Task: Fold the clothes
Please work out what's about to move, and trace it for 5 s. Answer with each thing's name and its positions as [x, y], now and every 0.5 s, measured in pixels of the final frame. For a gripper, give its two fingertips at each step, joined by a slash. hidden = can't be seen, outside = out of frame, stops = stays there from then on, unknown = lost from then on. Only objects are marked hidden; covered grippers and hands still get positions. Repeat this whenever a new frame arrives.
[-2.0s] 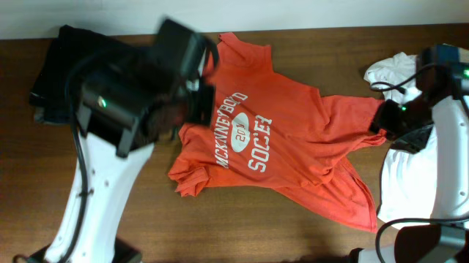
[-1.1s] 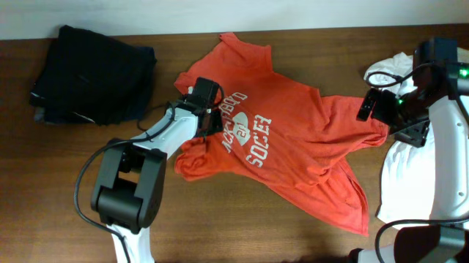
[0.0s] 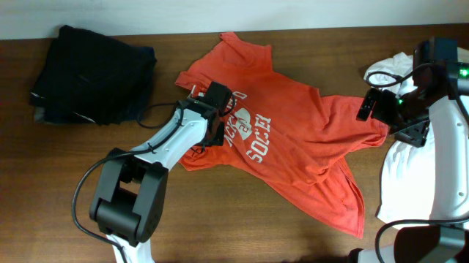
orange soccer T-shirt: [274, 131] [266, 132] [260, 134] stops
robot's left gripper: [204, 139]/[204, 139] [126, 159]/[126, 159] [110, 167]/[131, 155] [179, 156]/[179, 156] [192, 161]/[192, 161] [172, 176]/[186, 177] [169, 174]/[184, 177] [171, 166]/[185, 169] [171, 176]/[183, 178] [181, 171]/[182, 172] [172, 201]/[178, 204]

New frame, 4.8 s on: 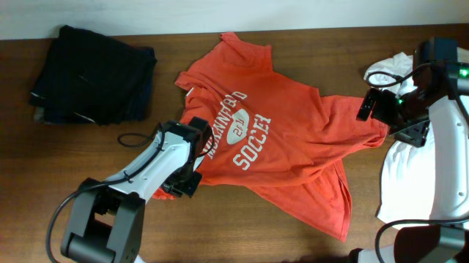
orange soccer T-shirt: [263, 135] [257, 136] [251, 138] [247, 139] [243, 140] [243, 140] [247, 142] [247, 142] [247, 142] [251, 145] [242, 143]
robot's left gripper: [174, 194]/[175, 195] [158, 163]/[158, 163] [127, 190]/[127, 190] [102, 187]/[102, 187] [163, 138]/[163, 138] [174, 120]/[174, 120] [172, 112]/[172, 112] [177, 94]/[177, 94] [181, 110]/[181, 110] [184, 66]/[184, 66] [201, 77]/[201, 77]
robot's right gripper: [358, 118]/[394, 136] [358, 118]/[394, 136] [358, 118]/[394, 136] [358, 118]/[394, 136] [372, 118]/[378, 121] [318, 206]/[318, 206] [355, 221]/[355, 221] [359, 199]/[359, 199] [336, 204]/[336, 204] [355, 123]/[355, 123] [349, 127]/[349, 127]

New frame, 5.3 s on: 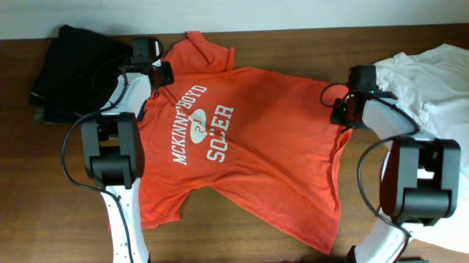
orange soccer T-shirt: [236, 142] [245, 138] [247, 137] [247, 137] [247, 137] [248, 138] [248, 138] [248, 138] [248, 138] [248, 136] [247, 133]
robot's left gripper: [163, 76]/[163, 76] [120, 16]/[120, 16] [128, 78]/[128, 78] [159, 121]/[159, 121] [159, 121]/[161, 120] [105, 133]/[109, 131] [111, 233]/[125, 217] [117, 228]/[127, 219] [119, 234]/[137, 217] [125, 199]/[125, 199] [118, 219]/[119, 218]
robot's right gripper: [345, 118]/[346, 118] [356, 67]/[371, 72] [347, 141]/[364, 147] [326, 220]/[336, 232] [324, 219]/[329, 227] [345, 224]/[346, 225] [347, 225]/[347, 226] [347, 226]/[348, 226] [347, 226]/[348, 226] [348, 218]/[349, 218] [355, 217]/[355, 217]

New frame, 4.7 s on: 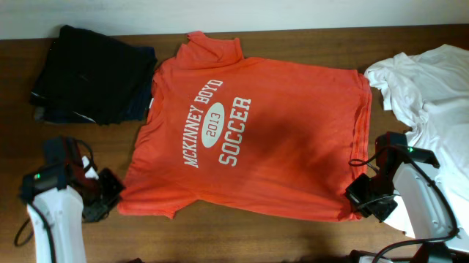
orange soccer T-shirt: [248, 135] [247, 131] [251, 124] [254, 117] [255, 117] [256, 116] [256, 116] [252, 123] [248, 131] [245, 135] [245, 135]
robot's left gripper: [120, 200]/[120, 200] [113, 191]/[113, 191] [159, 118]/[159, 118] [145, 99]/[145, 99] [148, 110]/[148, 110] [145, 107]/[145, 107] [153, 152]/[153, 152] [144, 191]/[144, 191] [128, 131]/[128, 131] [151, 164]/[151, 164] [141, 133]/[141, 133]
robot's right gripper: [354, 212]/[354, 213] [364, 189]/[364, 190] [360, 167]/[361, 167] [364, 160]/[364, 160] [363, 153]/[364, 153] [366, 148]/[366, 148] [347, 181]/[348, 181] [379, 211]/[379, 211] [346, 138]/[347, 138] [358, 145]/[358, 145] [307, 114]/[308, 114]

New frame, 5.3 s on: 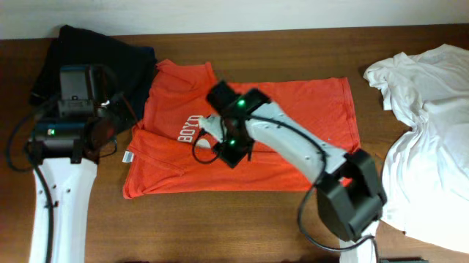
robot's left gripper: [110, 117]/[121, 111] [96, 128]/[135, 109] [96, 128]/[135, 109] [96, 128]/[135, 109] [96, 128]/[135, 109] [96, 128]/[135, 109] [96, 128]/[135, 109] [96, 128]/[135, 109] [120, 119]/[121, 118] [171, 168]/[171, 168] [171, 169]/[171, 169]
robot's right gripper: [227, 161]/[227, 161] [229, 170]/[230, 170] [226, 167]/[226, 166] [223, 163]/[223, 163] [221, 139]/[221, 138] [237, 163]/[237, 163] [238, 144]/[238, 144] [246, 180]/[246, 180] [239, 165]/[239, 165] stops

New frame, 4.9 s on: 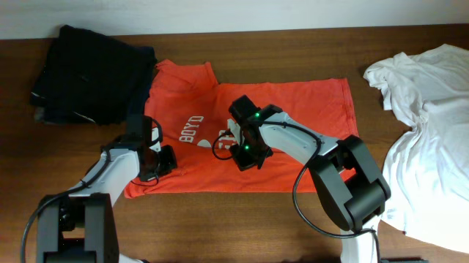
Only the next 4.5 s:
robot's left gripper: [171, 168]/[171, 168] [171, 169]/[171, 169] [156, 147]/[156, 147] [184, 173]/[184, 173] [184, 174]/[184, 174] [184, 173]/[184, 173] [184, 173]/[184, 173] [184, 173]/[184, 173] [177, 169]/[177, 169] [174, 183]/[174, 183]
robot's right gripper: [242, 167]/[242, 167] [258, 149]/[259, 149] [309, 128]/[313, 128] [358, 169]/[365, 174] [347, 161]/[357, 167] [351, 167]/[358, 171] [354, 161]/[364, 166] [355, 161]/[355, 161] [353, 146]/[353, 146] [355, 121]/[371, 148]

